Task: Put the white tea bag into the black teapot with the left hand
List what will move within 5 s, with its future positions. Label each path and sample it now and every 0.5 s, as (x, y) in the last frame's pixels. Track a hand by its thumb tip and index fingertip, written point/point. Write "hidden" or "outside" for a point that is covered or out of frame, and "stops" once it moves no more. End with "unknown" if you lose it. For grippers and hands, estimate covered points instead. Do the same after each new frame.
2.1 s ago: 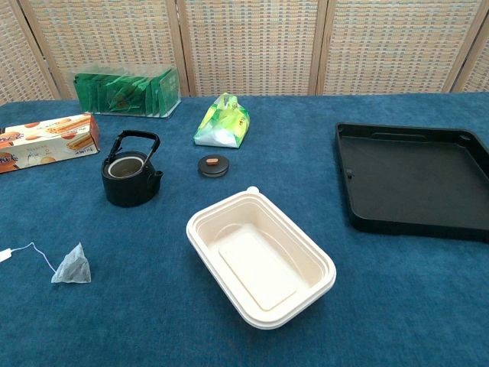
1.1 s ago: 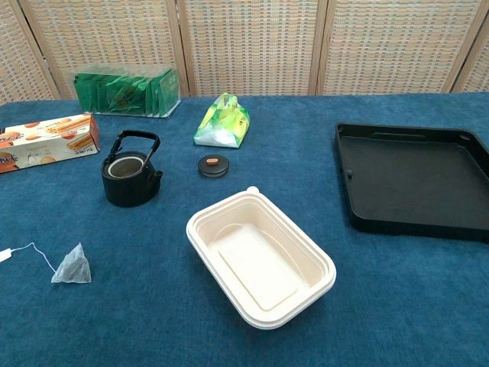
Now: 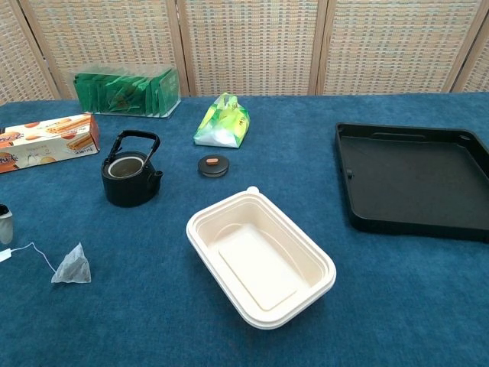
white tea bag: (74, 268) (74, 268) (74, 268) (74, 268) (74, 268) (74, 268) (74, 268) (74, 267) (74, 266) (74, 221) (103, 187)
left robot hand: (0, 256)/(6, 243) (0, 259)/(11, 243) (0, 259)/(15, 245) (0, 258)/(12, 248) (0, 257)/(13, 249) (2, 255)/(13, 249) (5, 252)/(13, 249) (5, 232)/(11, 235) (1, 187)/(7, 192) (11, 121)/(19, 126) (38, 75)/(47, 81)

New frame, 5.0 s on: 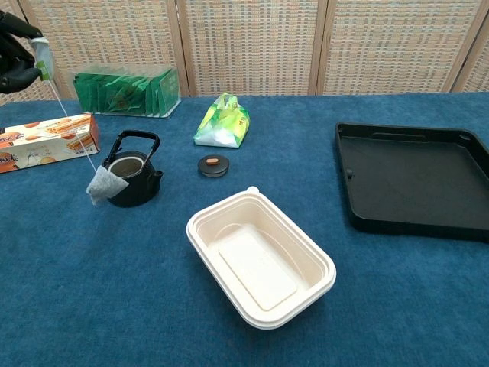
white tea bag: (105, 185) (105, 153) (120, 159) (129, 162) (130, 161) (124, 160) (124, 160) (129, 162) stops
left robot hand: (40, 72)/(49, 78) (73, 58)/(79, 64) (82, 64)/(89, 69) (80, 72)/(87, 77) (66, 73)/(73, 79) (53, 73)/(59, 78) (45, 91)/(50, 95) (40, 118)/(45, 122) (36, 157)/(66, 113) (43, 132)/(77, 112) (80, 134)/(115, 135)

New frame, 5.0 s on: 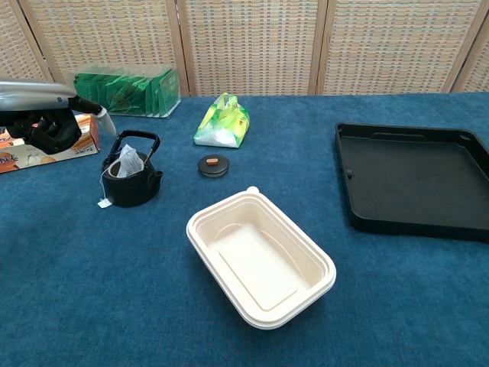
white tea bag: (129, 163) (129, 163) (128, 165) (125, 165) (125, 166) (125, 166) (125, 166) (125, 167) (125, 169) stops
left robot hand: (79, 134)/(114, 134) (95, 144)/(128, 147) (101, 154)/(134, 161) (92, 160)/(121, 164) (93, 165)/(121, 169) (95, 166)/(123, 169) (95, 158)/(125, 161) (96, 159)/(125, 161) (99, 166)/(128, 168) (102, 160)/(131, 163) (53, 154)/(103, 120)

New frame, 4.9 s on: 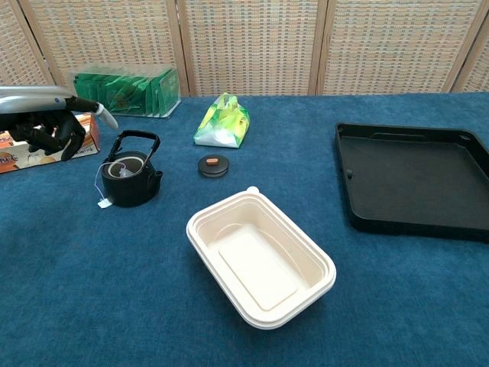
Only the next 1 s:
left robot hand: (63, 159)/(117, 128) (14, 132)/(48, 88) outside

